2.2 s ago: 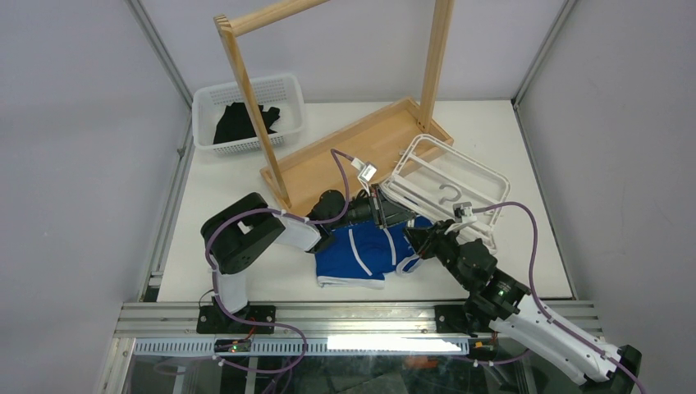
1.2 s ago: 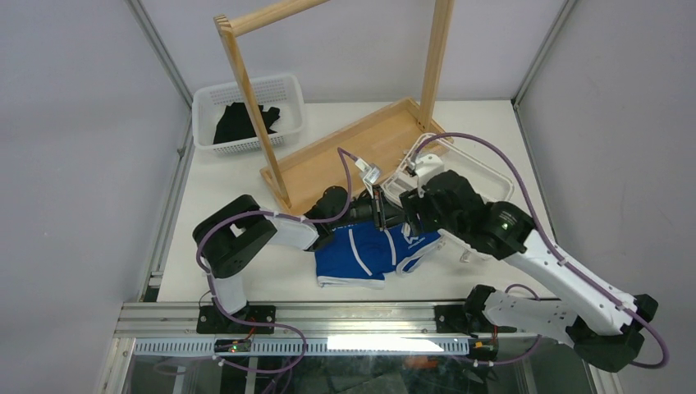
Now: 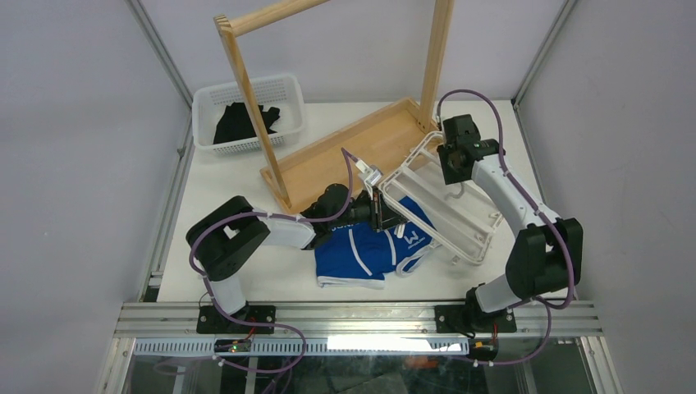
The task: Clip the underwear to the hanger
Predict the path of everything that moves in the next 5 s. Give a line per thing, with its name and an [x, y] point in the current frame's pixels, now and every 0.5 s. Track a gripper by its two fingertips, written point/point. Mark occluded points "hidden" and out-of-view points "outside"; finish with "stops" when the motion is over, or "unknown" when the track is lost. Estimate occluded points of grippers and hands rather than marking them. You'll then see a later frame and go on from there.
white plastic clip hanger: [442, 197] [438, 184] [411, 162] [379, 148] [373, 141] [374, 142] [372, 142] [371, 143] stops
blue underwear with white trim: [375, 244] [375, 244] [375, 244] [375, 244] [375, 244] [375, 244] [375, 244] [375, 244] [377, 247] [380, 250] [391, 256]
robot's left gripper: [407, 219]/[407, 220] [406, 219]/[407, 220] [394, 207]/[395, 207] [369, 197]/[370, 198] [364, 191]/[365, 191] [365, 188]/[367, 189] [362, 187]/[364, 187] [361, 188]/[363, 189] [359, 189]/[360, 189] stops
robot's right gripper: [453, 179]/[462, 177] [452, 169]/[452, 169] [416, 153]/[416, 153] [380, 138]/[380, 138] [364, 135]/[372, 128] [387, 141]/[404, 132] [375, 234]/[385, 228] [377, 228]/[378, 228] [397, 239]/[399, 239] [378, 229]/[379, 228] [395, 234]/[395, 234]

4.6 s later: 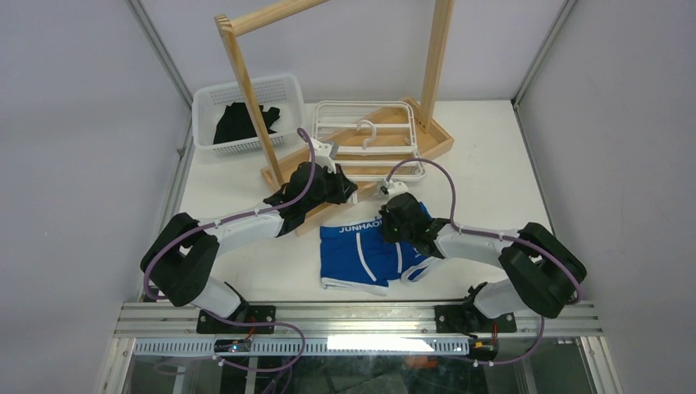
blue underwear with white trim: [380, 250] [395, 258] [395, 258] [395, 258] [395, 258] [397, 260] [405, 252] [404, 262] stops
robot's left gripper: [355, 186]/[356, 186] [353, 187]/[355, 187] [353, 187]/[354, 188] [352, 187]/[354, 187] [346, 188]/[347, 188] [344, 190]/[345, 190] stops
robot's right gripper: [380, 230]/[380, 230] [401, 237]/[402, 237] [362, 234]/[376, 220] [352, 233]/[363, 217] [352, 233]/[363, 221] [361, 233]/[361, 233] [387, 207]/[387, 207] [366, 244]/[367, 241] [359, 268]/[361, 255] [363, 259]/[365, 241] [361, 261]/[361, 243]

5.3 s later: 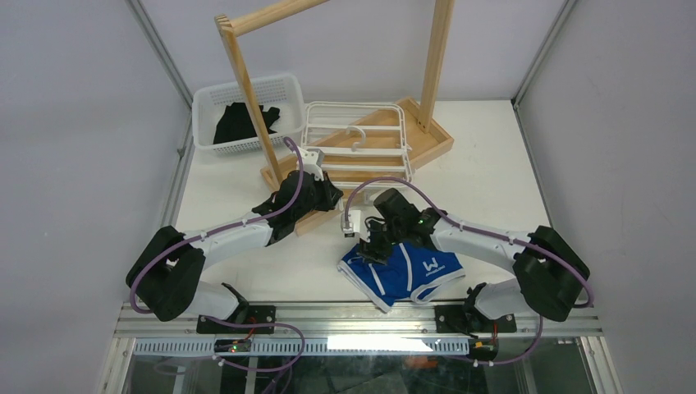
blue underwear with white trim: [402, 267] [400, 266] [398, 266] [391, 260] [388, 255] [386, 251] stops
robot's right gripper: [363, 261]/[363, 245] [363, 254]/[363, 252] [358, 244]/[358, 244] [351, 233]/[351, 233] [351, 222]/[351, 222] [352, 221]/[352, 221] [354, 219]/[354, 219] [353, 220]/[353, 220] [353, 218]/[353, 218] stops

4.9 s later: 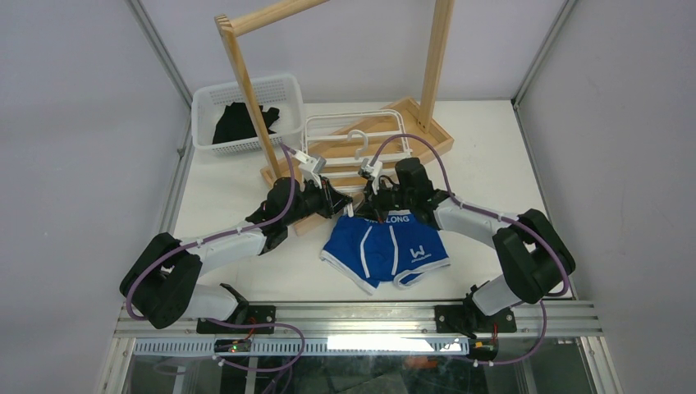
white plastic clip hanger: [356, 151] [356, 151] [356, 151] [357, 152] [360, 155] [361, 157] [361, 157] [361, 157] [361, 157] [363, 157] [370, 161]
robot's left gripper: [351, 199]/[352, 199] [351, 199]/[352, 199] [350, 198]/[355, 201] [343, 201]/[358, 210] [324, 201]/[344, 205] [311, 204]/[334, 204] [306, 207]/[330, 205] [307, 209]/[330, 207] [307, 211]/[329, 210] [311, 213]/[329, 212] [316, 211]/[332, 211]
robot's right gripper: [353, 213]/[353, 213] [354, 214]/[354, 214] [355, 213]/[355, 213] [353, 209]/[354, 207] [356, 210]/[359, 204] [394, 185]/[408, 180] [423, 166]/[438, 166] [411, 147]/[425, 147] [407, 152]/[418, 151] [408, 153]/[411, 153] [419, 149]/[423, 150]

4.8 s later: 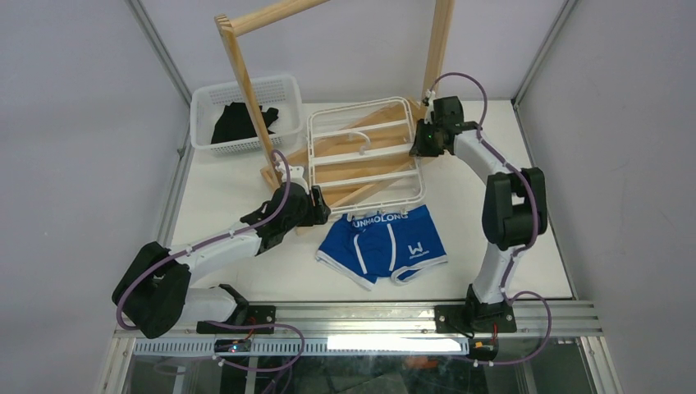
white plastic clip hanger: [364, 157] [377, 167] [387, 174] [390, 176] [391, 177] [392, 178] [399, 176] [398, 173] [394, 173] [388, 174] [384, 174]
robot's left gripper: [313, 212]/[329, 211] [313, 209]/[335, 209] [318, 218]/[335, 219] [326, 220]/[346, 223] [333, 229]/[352, 233] [334, 222]/[357, 224] [336, 206]/[358, 207] [329, 188]/[353, 188] [328, 170]/[353, 176] [376, 194]/[395, 212] [388, 200]/[403, 215]
robot's right gripper: [413, 153]/[417, 154] [424, 163]/[428, 164] [434, 184]/[437, 187] [437, 180]/[439, 182] [434, 184]/[436, 186] [435, 189]/[437, 191] [433, 198]/[435, 201] [422, 198]/[424, 201] [412, 196]/[414, 198] stops

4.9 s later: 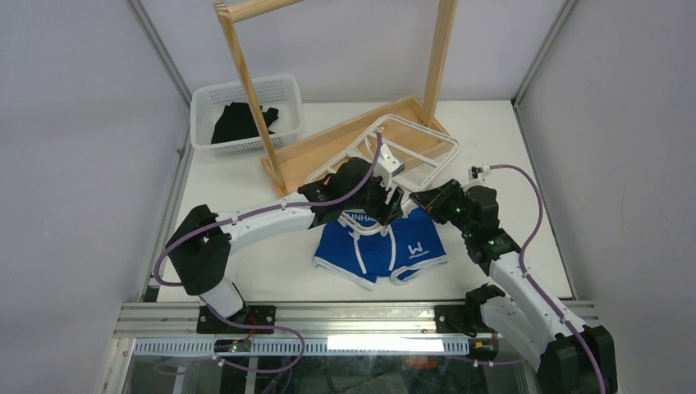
white plastic clip hanger: [384, 174] [382, 175] [379, 175] [368, 174] [371, 172] [369, 165] [362, 167] stops
blue underwear with white trim: [381, 244] [379, 243] [376, 241] [362, 235] [356, 233] [348, 224] [342, 224] stops
robot's left gripper: [388, 200]/[403, 215] [400, 208]/[402, 211] [387, 212]/[388, 214] [371, 210]/[373, 212] [376, 202]/[378, 205] [361, 191]/[362, 194] [352, 198]/[353, 200] stops
robot's right gripper: [411, 195]/[413, 197] [411, 197]/[413, 199] [409, 194]/[418, 196] [409, 201]/[420, 196] [413, 186]/[426, 181] [402, 205]/[414, 194] [382, 232]/[388, 212] [383, 220]/[391, 203] [389, 219]/[402, 200] [384, 205]/[392, 184] [385, 199]/[387, 175]

